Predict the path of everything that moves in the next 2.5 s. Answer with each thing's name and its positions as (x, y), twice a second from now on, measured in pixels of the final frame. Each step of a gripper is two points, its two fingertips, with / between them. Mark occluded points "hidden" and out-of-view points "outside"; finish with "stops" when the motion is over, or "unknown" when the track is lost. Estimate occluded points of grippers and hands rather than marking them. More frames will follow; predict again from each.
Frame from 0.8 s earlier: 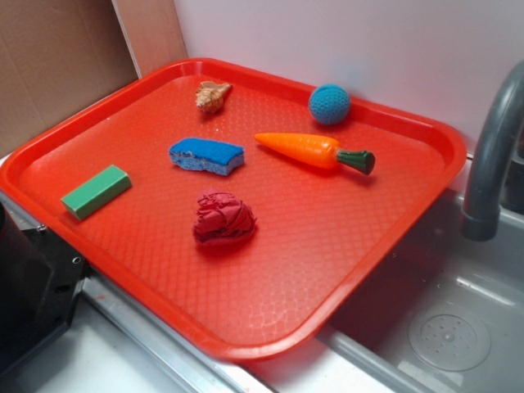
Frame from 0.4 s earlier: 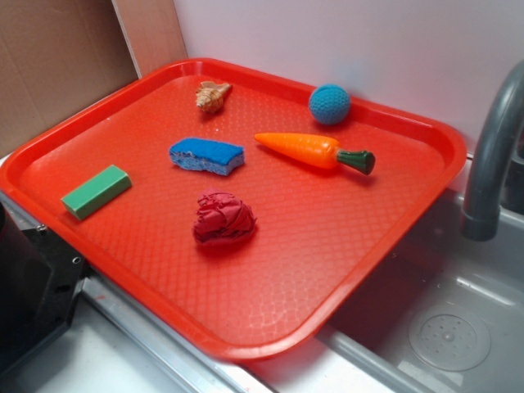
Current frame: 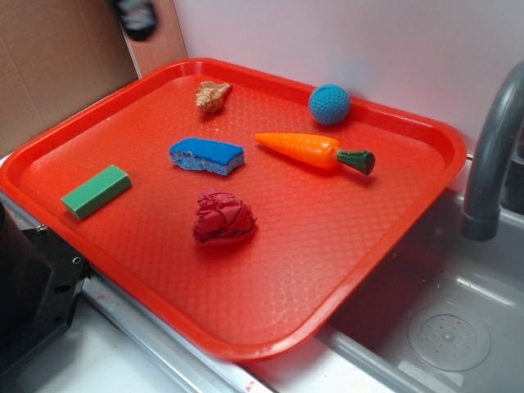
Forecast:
orange toy carrot: (314, 151) (314, 151) (314, 151) (314, 151) (314, 143) (272, 78)
robot's right gripper: (127, 2)/(147, 31) (232, 51)/(231, 86) (256, 67)/(252, 105) (314, 121)/(304, 161) (315, 145)/(309, 172) (271, 76)/(270, 105)

